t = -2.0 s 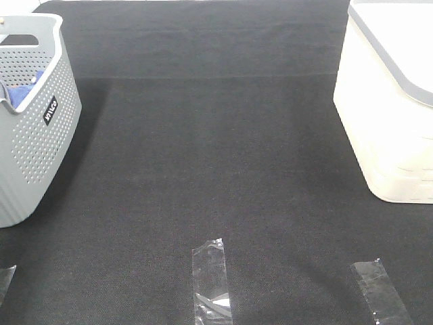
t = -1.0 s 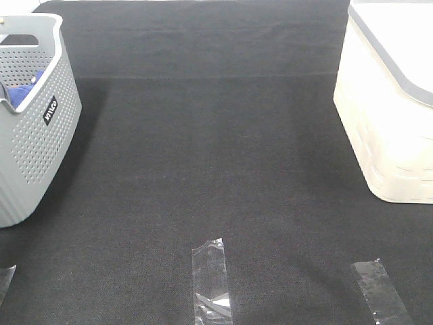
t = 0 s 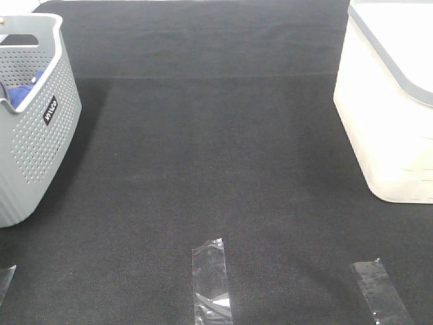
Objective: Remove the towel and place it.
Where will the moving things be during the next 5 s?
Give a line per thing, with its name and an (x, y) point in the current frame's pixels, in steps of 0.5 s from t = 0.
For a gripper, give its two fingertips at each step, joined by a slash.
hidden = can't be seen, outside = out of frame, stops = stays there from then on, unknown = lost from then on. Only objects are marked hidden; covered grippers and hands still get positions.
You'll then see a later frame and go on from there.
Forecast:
grey-purple towel: (2, 92) (2, 92) (2, 92) (2, 92) (2, 89) (3, 84) hidden (15, 58) (65, 48) (99, 42) (100, 42)

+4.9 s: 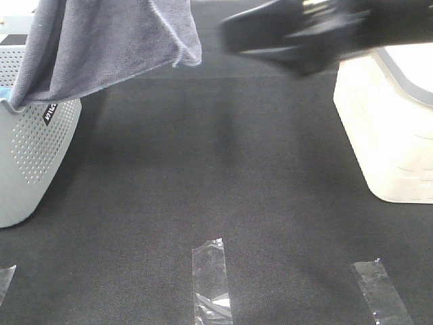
grey-purple towel: (100, 42) (98, 42) (97, 42) (98, 42) (98, 42) (103, 46) (98, 80) (134, 76) (170, 62) (212, 58) (226, 69)
right gripper: (225, 30)/(247, 54) (167, 34)/(195, 72) (151, 43)/(174, 83) (178, 28)/(188, 50) (191, 28)/(195, 35) (174, 47)/(178, 54) (115, 112)/(122, 118) (196, 99)/(203, 104) (275, 59)/(282, 62) (315, 16)/(322, 18) outside

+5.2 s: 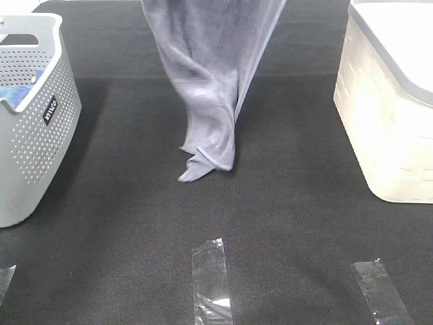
grey-purple towel: (211, 64) (203, 59) (205, 58) (209, 58) (205, 60) (223, 65) (228, 74) (239, 89) (251, 104) (255, 131) (251, 172)
left gripper: outside outside outside outside outside outside (142, 51)/(150, 50) (147, 78)/(155, 78) (152, 110)/(161, 111) (155, 127)/(164, 128) outside
right gripper: outside outside outside outside outside outside (302, 35)/(309, 37) (317, 58)/(324, 60) (334, 85)/(342, 86) (344, 99)/(351, 100) outside

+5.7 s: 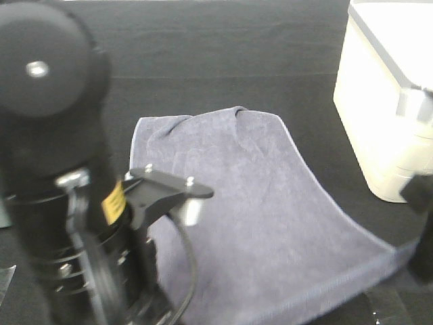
grey-purple towel: (245, 227) (244, 234) (242, 241) (241, 242) (232, 239) (229, 237) stops
left gripper: outside outside outside outside outside outside outside (68, 203)/(143, 230) (71, 100)/(142, 111) (95, 86)/(155, 94) (122, 86)/(170, 93)
right gripper: outside outside outside outside outside outside outside (353, 175)/(408, 186) (330, 103)/(373, 110) (315, 80)/(355, 84) (302, 65)/(340, 66)

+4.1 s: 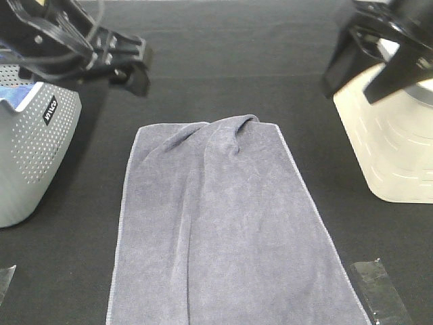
left gripper: (71, 87)/(142, 95) (98, 86)/(157, 94) (121, 87)/(169, 93) (114, 90)/(161, 94) (107, 94)/(153, 96) (113, 105)/(156, 104) (120, 117)/(161, 115) (125, 127)/(164, 125) (131, 136)/(165, 134) (140, 134)/(148, 135) (136, 132)/(143, 133)
right gripper: (327, 93)/(369, 100) (313, 78)/(353, 82) (300, 67)/(338, 68) (288, 85)/(323, 83) (275, 103)/(308, 98) (272, 110)/(304, 104) (272, 112)/(305, 106) (273, 113)/(306, 107) (274, 115)/(307, 108) (274, 115)/(308, 109) (270, 113)/(305, 107)

